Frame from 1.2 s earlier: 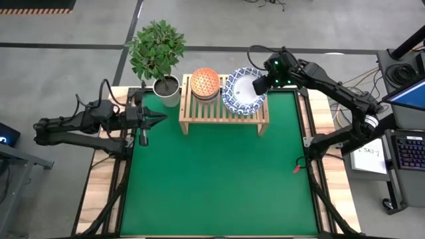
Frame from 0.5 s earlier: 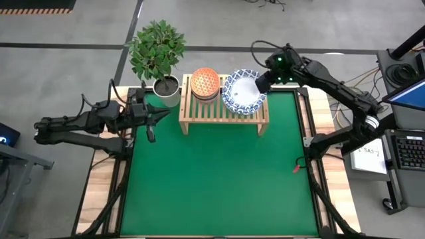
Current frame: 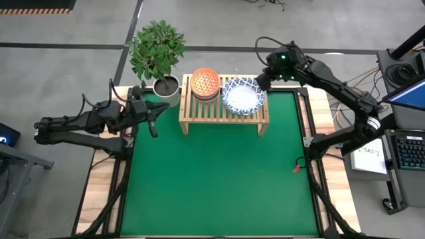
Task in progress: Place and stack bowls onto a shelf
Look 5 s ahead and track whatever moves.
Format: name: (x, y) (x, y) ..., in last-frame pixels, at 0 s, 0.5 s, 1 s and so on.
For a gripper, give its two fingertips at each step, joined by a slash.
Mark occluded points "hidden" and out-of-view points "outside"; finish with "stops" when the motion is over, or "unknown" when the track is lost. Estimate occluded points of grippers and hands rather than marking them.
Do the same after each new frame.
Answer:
robot's left gripper: (170, 105)/(170, 105) (170, 126)/(170, 127) (159, 131)/(159, 131) (161, 141)/(161, 141) (167, 144)/(167, 144) stops
robot's right gripper: (262, 70)/(262, 70) (253, 108)/(253, 108) (261, 129)/(261, 129) (267, 135)/(267, 135) (274, 143)/(273, 143) (267, 148)/(267, 148) stops

